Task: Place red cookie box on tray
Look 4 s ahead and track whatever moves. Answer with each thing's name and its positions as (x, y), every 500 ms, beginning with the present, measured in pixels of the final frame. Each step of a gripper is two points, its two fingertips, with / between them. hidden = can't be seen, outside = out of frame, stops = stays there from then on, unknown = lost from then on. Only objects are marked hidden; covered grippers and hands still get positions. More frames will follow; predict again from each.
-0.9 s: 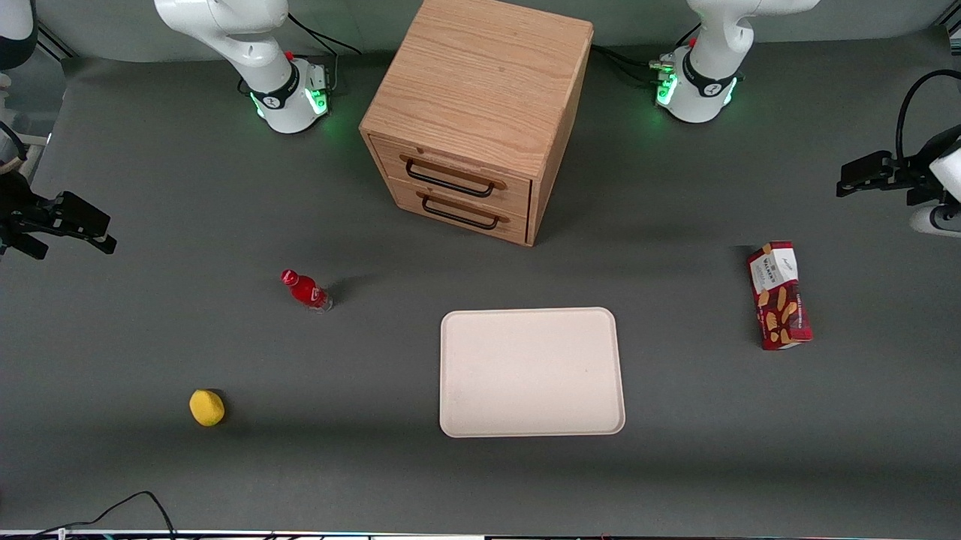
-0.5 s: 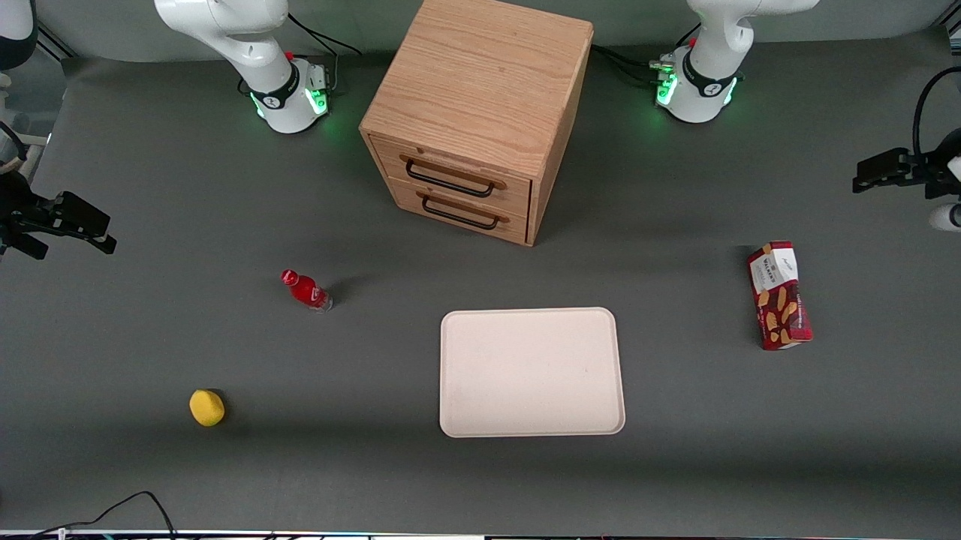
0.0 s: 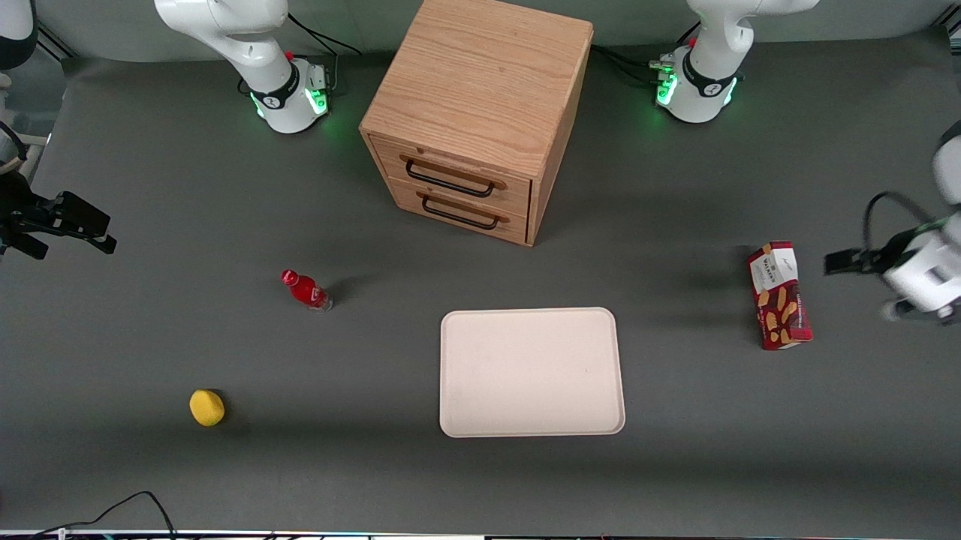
red cookie box: (779, 295) (779, 295) (791, 288) (810, 276) (744, 265) (634, 334) (602, 360) stops
gripper: (828, 270)/(884, 272) (769, 294)/(812, 299) (784, 297)/(791, 297) (816, 286)/(818, 287) (754, 261)/(756, 261) (626, 338)/(628, 338) (598, 366)/(600, 366) (605, 359)/(639, 360) (714, 304)/(772, 311)

